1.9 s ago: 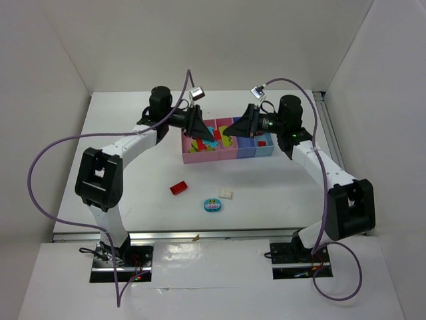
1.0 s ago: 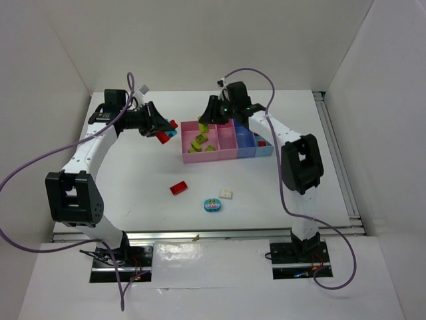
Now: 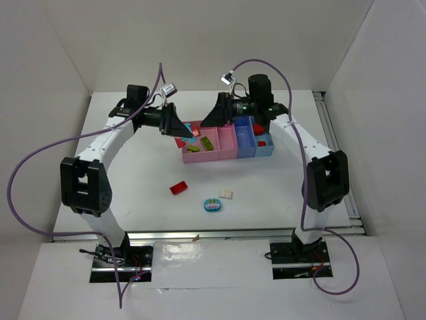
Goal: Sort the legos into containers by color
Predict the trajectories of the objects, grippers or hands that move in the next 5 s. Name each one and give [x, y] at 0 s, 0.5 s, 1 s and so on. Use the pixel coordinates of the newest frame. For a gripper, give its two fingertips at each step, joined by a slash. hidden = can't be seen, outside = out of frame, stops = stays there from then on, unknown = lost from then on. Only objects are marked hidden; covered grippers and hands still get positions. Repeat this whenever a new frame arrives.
small red lego brick: [195, 131] [195, 131] [198, 132] [213, 127] [248, 128] [262, 135] stops
long teal lego brick: [190, 133] [190, 133] [191, 133] [187, 131] [184, 127] [183, 124] [190, 120] [204, 124] [203, 123] [202, 122] [205, 121]
small teal lego brick: [184, 137] [185, 137] [185, 137] [182, 135] [180, 131] [179, 128] [185, 124] [198, 129] [198, 127] [197, 126] [201, 125]
long red lego brick: [179, 139] [179, 139] [180, 140] [176, 137] [174, 134] [173, 131] [179, 127] [192, 132] [192, 131] [191, 130] [195, 128]
robot's left gripper: [193, 136]/[192, 136] [194, 136]/[193, 136] [194, 137]/[194, 137] [189, 134]/[189, 133] [184, 130]/[188, 128] [181, 128]/[185, 126] [190, 122]/[193, 120] [206, 128]/[206, 127] [206, 128]/[206, 126] [204, 125]/[204, 124] [204, 125]/[205, 123]
robot's right gripper: [200, 125]/[205, 123] [195, 128]/[198, 126] [194, 132]/[195, 131] [211, 123]/[214, 123] [251, 120]/[257, 122] [260, 128]/[270, 130] [241, 115]/[255, 118] [206, 129]/[211, 127] [204, 131]/[206, 130] [202, 131]/[202, 131] [207, 133]/[208, 134]

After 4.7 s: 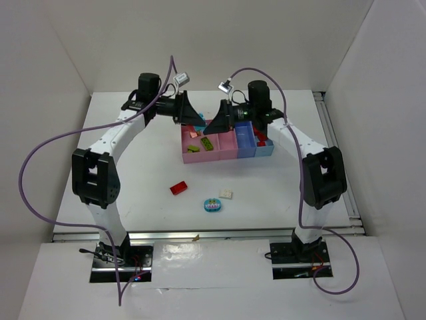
long teal lego brick: [202, 122] [208, 119] [212, 117] [212, 117] [212, 117] [212, 117] [220, 113] [233, 113] [233, 116] [228, 120] [227, 127]
small teal lego brick: [198, 127] [203, 123] [207, 120] [207, 120] [207, 120] [208, 119] [203, 119] [199, 123] [196, 124] stops
long red lego brick: [192, 130] [197, 125] [202, 122] [202, 122] [202, 122] [203, 123] [198, 123] [194, 126] [191, 128] stops
robot's left gripper: [204, 125]/[205, 123] [201, 125]/[203, 121] [200, 128]/[202, 123] [203, 128]/[204, 124] [208, 128]/[209, 125] [209, 127]/[210, 126] [202, 125]/[203, 123] [199, 131]/[202, 128] [196, 130]/[200, 128] [190, 131]/[195, 129] [190, 130]/[195, 129]
robot's right gripper: [204, 132]/[204, 132] [210, 131]/[211, 131] [213, 127]/[214, 128] [213, 127]/[214, 128] [213, 127]/[214, 128] [213, 127]/[214, 128] [219, 122]/[220, 123] [229, 120]/[234, 121] [238, 126]/[244, 127] [225, 131]/[231, 131] [223, 132]/[232, 132]

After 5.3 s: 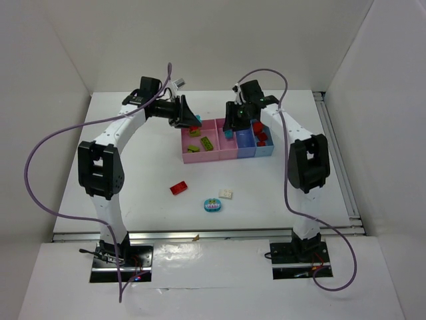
small teal lego brick: [198, 119] [202, 122] [206, 124] [207, 123] [207, 121] [209, 124] [209, 123] [212, 124] [215, 122] [216, 120] [230, 113]
long red lego brick: [193, 123] [197, 124] [200, 127] hidden hidden hidden hidden hidden [208, 121] [206, 120] [199, 118]
robot's left gripper: [197, 127]/[201, 125] [203, 128]/[205, 128] [205, 128]/[210, 132] [204, 125]/[208, 129] [204, 124]/[209, 128] [205, 124]/[210, 129] [205, 123]/[209, 128] [202, 121]/[211, 129] [207, 120]/[213, 126] [207, 120]/[211, 124] [199, 119]/[203, 122]
robot's right gripper: [223, 130]/[232, 130] [221, 114]/[229, 118] [216, 115]/[219, 128] [215, 117]/[217, 131] [210, 118]/[211, 130] [206, 118]/[207, 125] [207, 118]/[207, 124] [211, 118]/[211, 124] [213, 116]/[212, 122] [215, 116]/[214, 122] [229, 107]/[232, 111]

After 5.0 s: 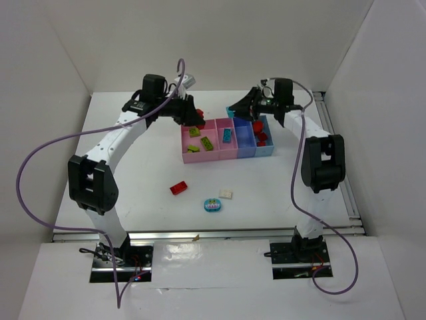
small teal lego brick: [230, 112] [228, 126] [226, 146] stops
long red lego brick: [200, 119] [195, 116] [199, 117] [222, 122] [251, 126] [259, 133] [264, 140] [268, 142] stops
robot's left gripper: [200, 119]/[204, 122] [193, 117]/[199, 116] [192, 116]/[198, 115] [225, 120]/[231, 120] [249, 128]/[253, 126] [263, 128]/[267, 127] [260, 126]/[271, 124] [234, 119]/[249, 119] [154, 159]/[175, 153] [121, 158]/[141, 144] [113, 156]/[132, 141]
robot's right gripper: [229, 109]/[231, 114] [226, 125]/[231, 127] [223, 123]/[235, 126] [265, 123]/[282, 131] [280, 129]/[299, 139] [285, 129]/[303, 140] [285, 129]/[303, 141] [274, 134]/[293, 143] [214, 174]/[233, 169] [183, 194]/[197, 178] [182, 193]/[193, 176]

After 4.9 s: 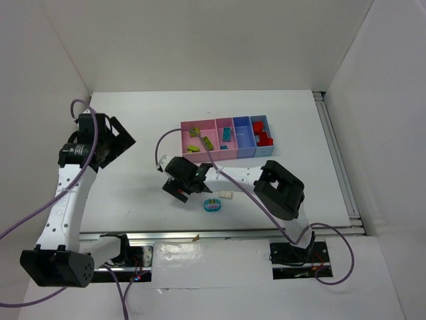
rectangular red lego brick: [178, 188] hidden hidden hidden hidden [262, 135] hidden [259, 134] stops
oval teal printed lego: [212, 205] [212, 205] [212, 205] [212, 205] [212, 205] [212, 205] [212, 205] [212, 205] [210, 204] [210, 198] [215, 170]
robot's left gripper: [113, 156]/[132, 141] [111, 153]/[130, 138] [114, 152]/[133, 138] [124, 150]/[145, 140] [165, 162]/[186, 161] [180, 168]/[200, 169] [191, 171]/[211, 173] [204, 199]/[221, 210] [202, 198]/[218, 208] [204, 199]/[215, 205] [210, 166]/[223, 170]
robot's right gripper: [182, 193]/[193, 176] [177, 184]/[187, 169] [179, 180]/[183, 174] [200, 149]/[207, 145] [255, 132]/[263, 133] [256, 129]/[263, 130] [256, 128]/[271, 130] [262, 136]/[280, 139] [260, 140]/[279, 144] [258, 139]/[276, 143] [265, 134]/[283, 139]

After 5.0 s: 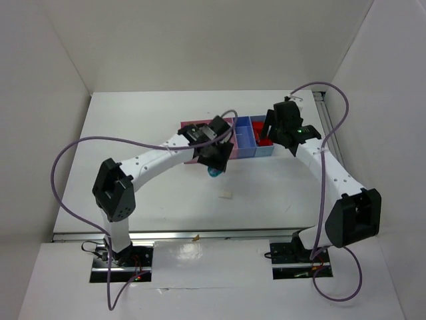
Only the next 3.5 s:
oval teal printed lego: [215, 170] [225, 143] stops
robot's left gripper: [211, 165]/[223, 170] [222, 135]/[234, 135] [219, 133]/[236, 133] [205, 110]/[224, 110] [185, 113]/[204, 112] [176, 109]/[195, 107] [163, 116]/[182, 113] [159, 124]/[178, 121]
robot's right gripper: [266, 134]/[284, 139] [266, 137]/[284, 143] [257, 159]/[275, 162] [225, 201]/[239, 193] [221, 192]/[232, 185] [226, 184]/[232, 181] [242, 126]/[250, 126] [235, 121]/[253, 120]

